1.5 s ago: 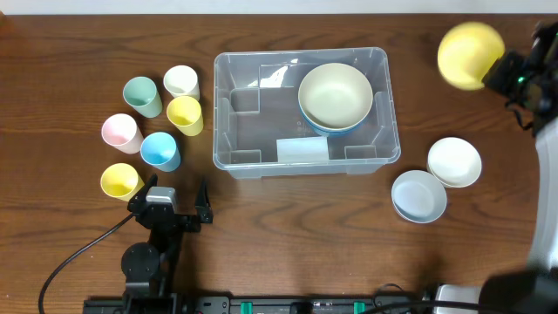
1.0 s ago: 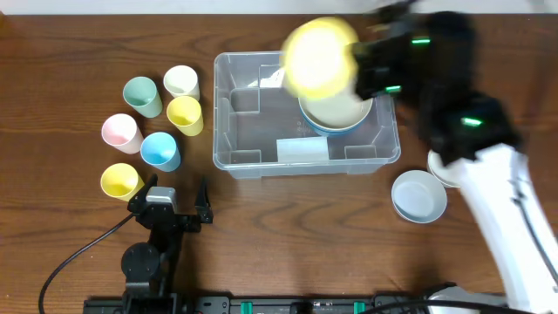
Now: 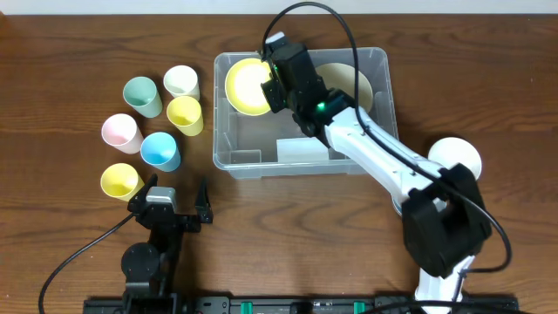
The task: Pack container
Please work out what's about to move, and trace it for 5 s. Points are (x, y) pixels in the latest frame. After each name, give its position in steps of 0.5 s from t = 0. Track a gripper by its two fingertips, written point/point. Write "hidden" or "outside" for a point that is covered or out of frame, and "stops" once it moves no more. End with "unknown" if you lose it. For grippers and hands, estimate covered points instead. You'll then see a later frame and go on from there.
small yellow bowl: (252, 86) (255, 91) (259, 96) (262, 101) stops
small white bowl: (454, 162) (454, 162) (454, 162) (454, 162) (454, 162) (454, 162) (454, 162) (454, 162) (451, 162) (449, 158) (460, 132)
robot's right gripper: (278, 75)/(278, 75) (282, 81)/(282, 81) (283, 86)/(283, 86) (284, 87)/(286, 87) (283, 86)/(290, 84) (305, 58)/(330, 52) (460, 100)/(496, 117) (467, 162)/(492, 183) (459, 184)/(473, 197) (467, 180)/(467, 180) (483, 150)/(483, 150)

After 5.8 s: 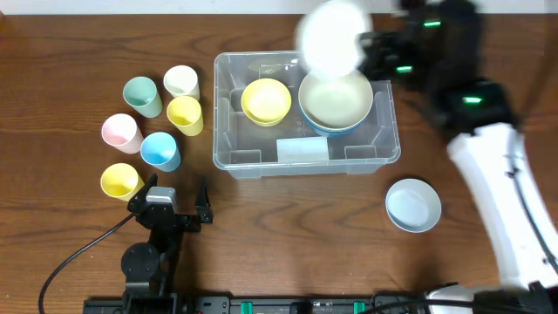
small white bowl: (334, 38) (265, 79) (262, 89) (258, 99) (264, 99) stops
robot's right gripper: (349, 42)/(349, 42) (292, 73)/(292, 73) (291, 80)/(291, 80) (282, 91)/(282, 91) (282, 91)/(289, 89) (283, 90)/(290, 88) (365, 77)/(373, 77) (451, 140)/(467, 146) (424, 205)/(441, 212) (413, 225)/(424, 230) (417, 221)/(417, 221)

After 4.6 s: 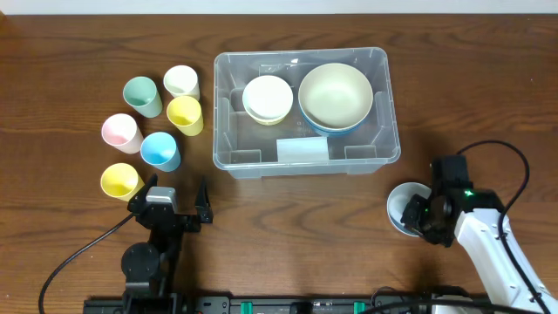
small grey-blue bowl: (414, 209) (414, 209) (414, 209) (414, 209) (416, 209) (416, 209) (416, 209) (416, 208) (417, 201) (435, 190) (462, 145)
robot's right gripper: (413, 225)/(422, 230) (417, 220)/(417, 220) (423, 217)/(423, 217) (434, 209)/(434, 209) (433, 198)/(436, 201) (423, 191)/(433, 198) (440, 199)/(454, 208) (440, 209)/(450, 214) (440, 213)/(446, 216) (449, 214)/(449, 214) (498, 166)/(498, 166)

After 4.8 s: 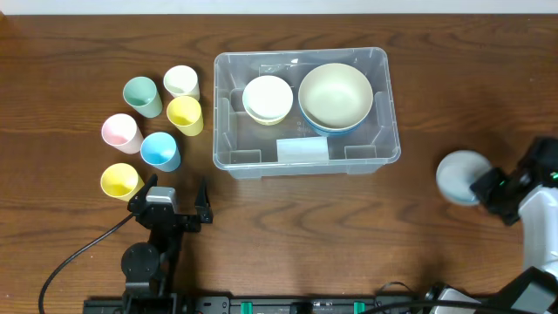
small grey-blue bowl: (465, 177) (457, 82) (357, 78) (277, 83) (270, 90) (268, 93) stops
robot's left gripper: (157, 174)/(202, 177) (157, 174)/(202, 177) (157, 174)/(202, 177) (157, 174)/(202, 177) (157, 174)/(202, 177) (157, 174)/(202, 177) (157, 174)/(202, 177) (157, 174)/(202, 177) (157, 174)/(202, 177) (157, 174)/(202, 177) (145, 174)/(193, 175)
robot's right gripper: (485, 200)/(485, 200) (481, 92)/(481, 92) (332, 65)/(332, 65) (302, 79)/(302, 79) (291, 87)/(291, 87) (293, 88)/(293, 88) (288, 92)/(300, 90) (290, 83)/(302, 80) (474, 54)/(518, 86) (502, 107)/(535, 145) (501, 113)/(534, 151)

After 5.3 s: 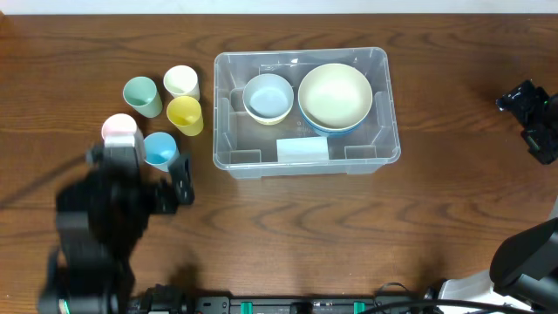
blue cup: (160, 151) (160, 151) (160, 151) (160, 151) (162, 155) (160, 156) (179, 140) (235, 113) (286, 100) hidden hidden
robot's left gripper: (133, 149)/(185, 148) (158, 136)/(202, 138) (151, 143)/(192, 140) (167, 151)/(191, 148) (179, 152)/(182, 151) (179, 156)/(180, 156) (175, 134)/(176, 134) (251, 115)/(252, 115) (301, 136)/(301, 136) (305, 145)/(305, 146) (296, 141)/(313, 151)

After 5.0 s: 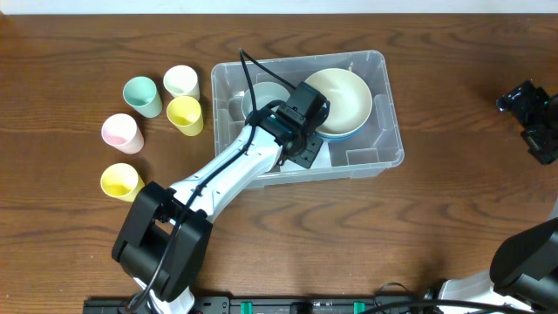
yellow cup: (123, 182) (123, 182) hidden (123, 182) (123, 182) (139, 164) (156, 145) (208, 109) (270, 113) (290, 131) (287, 134)
robot's left gripper: (296, 141)/(313, 151) (282, 115)/(304, 127) (148, 127)/(177, 123) (124, 171)/(149, 158) (133, 180)/(156, 167) (147, 180)/(148, 180) (171, 158)/(172, 157) (208, 108)/(209, 109) (290, 119)/(291, 120) (301, 132)/(301, 132) (295, 137)/(296, 138)

